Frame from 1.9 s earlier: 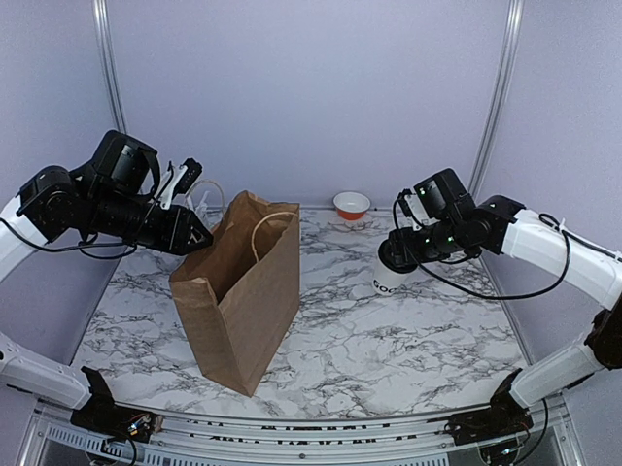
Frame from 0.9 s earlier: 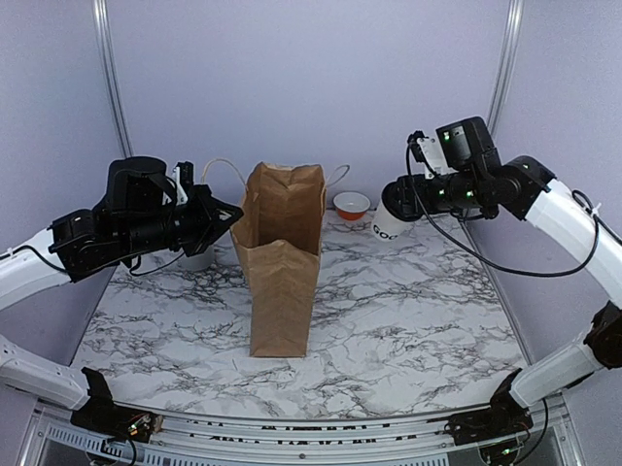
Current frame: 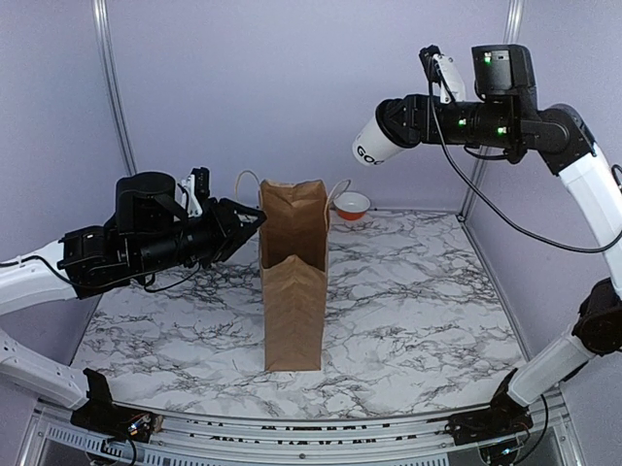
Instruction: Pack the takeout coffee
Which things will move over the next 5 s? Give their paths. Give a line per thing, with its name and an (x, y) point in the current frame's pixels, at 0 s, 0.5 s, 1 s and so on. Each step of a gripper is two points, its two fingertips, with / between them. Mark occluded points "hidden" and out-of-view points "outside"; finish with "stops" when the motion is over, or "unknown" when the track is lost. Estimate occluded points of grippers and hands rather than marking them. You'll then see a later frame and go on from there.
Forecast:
brown paper bag: (294, 274) (294, 274) (294, 274) (294, 274) (300, 275) (315, 276) stops
white coffee cup with black lid: (382, 134) (341, 126) (319, 164) (297, 203) (304, 207) (309, 215) hidden hidden hidden hidden hidden
robot's left gripper: (255, 227)/(264, 216) (207, 201)/(218, 187) (176, 264)/(193, 256) (223, 328)/(241, 329) (254, 360)/(270, 364) (295, 355)/(311, 359) (286, 342)/(302, 347) (258, 299)/(274, 304) (232, 228)/(247, 222) (249, 202)/(263, 192) (269, 199)/(270, 198)
robot's right gripper: (387, 119)/(415, 120) (350, 112)/(379, 112) (288, 146)/(321, 139) (288, 191)/(321, 181) (298, 194)/(330, 183) (297, 207)/(327, 194) (305, 227)/(334, 213) (297, 237)/(324, 225) stops

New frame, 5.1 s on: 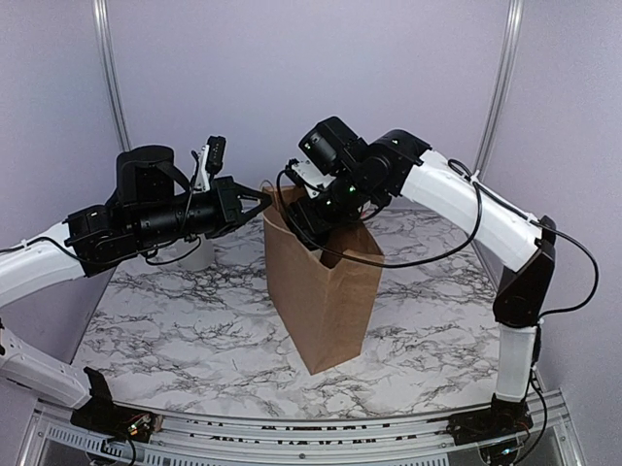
robot's left gripper: (269, 200)/(269, 200) (254, 204)/(254, 204) (255, 209)/(255, 209) (245, 209)/(245, 209) (244, 208)/(244, 208) stops
robot's right gripper: (292, 234)/(320, 224) (302, 254)/(328, 244) (296, 264)/(322, 253) (293, 277)/(320, 265) (296, 288)/(323, 276) (301, 295)/(327, 282) (301, 291)/(328, 278) (298, 288)/(325, 274) (305, 314)/(331, 299) (303, 316)/(329, 301) (301, 315)/(326, 301)

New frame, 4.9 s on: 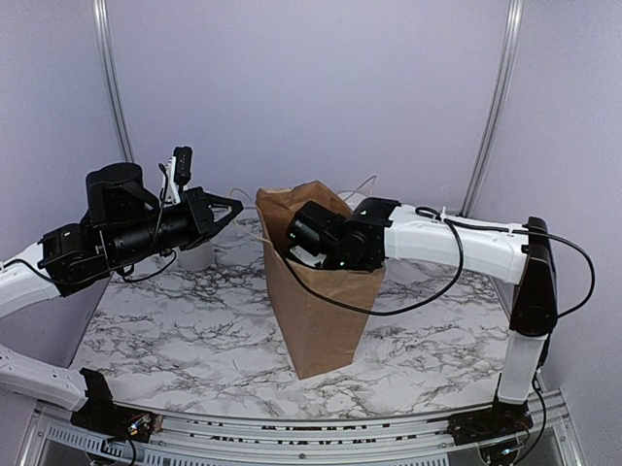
robot's left gripper: (239, 206)/(239, 206) (239, 206)/(239, 206) (239, 206)/(239, 206) (239, 206)/(240, 206) (240, 206)/(240, 206) (240, 207)/(241, 206) (245, 205)/(245, 205) (256, 207)/(257, 207) (256, 206)/(256, 206) (257, 201)/(258, 201) (255, 192)/(264, 186)
robot's right gripper: (301, 316)/(326, 301) (301, 314)/(327, 299) (305, 309)/(331, 294) (305, 321)/(330, 306) (306, 317)/(335, 299) (303, 314)/(340, 292) (300, 303)/(339, 280) (297, 289)/(337, 267) (291, 260)/(334, 240) (293, 238)/(336, 218) (284, 177)/(331, 162)

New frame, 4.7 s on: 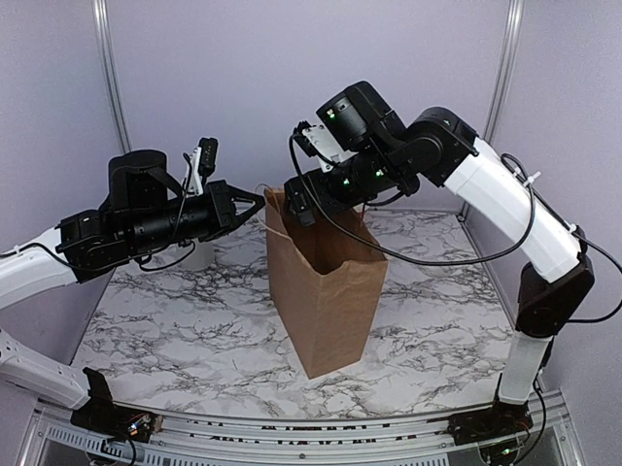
white paper-wrapped straw: hidden hidden (194, 219) (194, 219) (194, 219) (194, 219) (195, 219) (194, 218) (191, 212) (187, 206) (183, 194)
robot's left gripper: (261, 202)/(263, 201) (241, 188)/(258, 176) (186, 165)/(214, 146) (150, 187)/(182, 170) (162, 189)/(187, 177) (175, 194)/(193, 187) (182, 191)/(190, 188) (187, 190)/(187, 190) (181, 174)/(182, 174) (178, 165)/(178, 165) (173, 147)/(174, 147)
robot's right gripper: (286, 212)/(331, 194) (296, 142)/(344, 131) (338, 139)/(386, 132) (396, 163)/(438, 163) (400, 192)/(438, 192) (404, 194)/(440, 194) (402, 196)/(438, 197) (401, 195)/(438, 195) (401, 195)/(438, 195) (402, 191)/(439, 192) (396, 188)/(435, 188)

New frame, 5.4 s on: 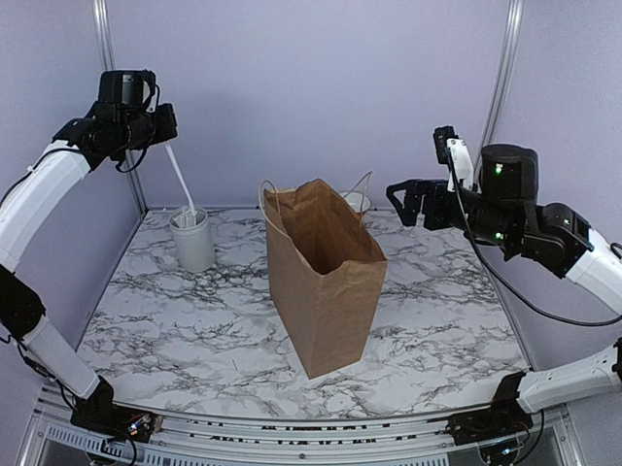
white paper-wrapped straw: (182, 180) (194, 132) (246, 114) (292, 160) (298, 190) hidden hidden hidden hidden hidden hidden
robot's left gripper: (168, 124)/(168, 124) (179, 75)/(180, 75) (236, 34)/(237, 33) (301, 107)/(302, 107) (296, 133)/(316, 133) (270, 133)/(311, 131) (192, 160)/(230, 148) (150, 226)/(185, 213) (133, 267)/(169, 257) (128, 265)/(164, 256) (116, 263)/(153, 256)
robot's right gripper: (389, 190)/(430, 188) (390, 187)/(432, 186) (390, 187)/(431, 186) (389, 185)/(430, 184) (388, 185)/(429, 185) (389, 184)/(431, 183) (402, 211)/(442, 210) (438, 246)/(472, 254) (461, 258)/(495, 266) (465, 259)/(499, 266) (464, 256)/(498, 262)

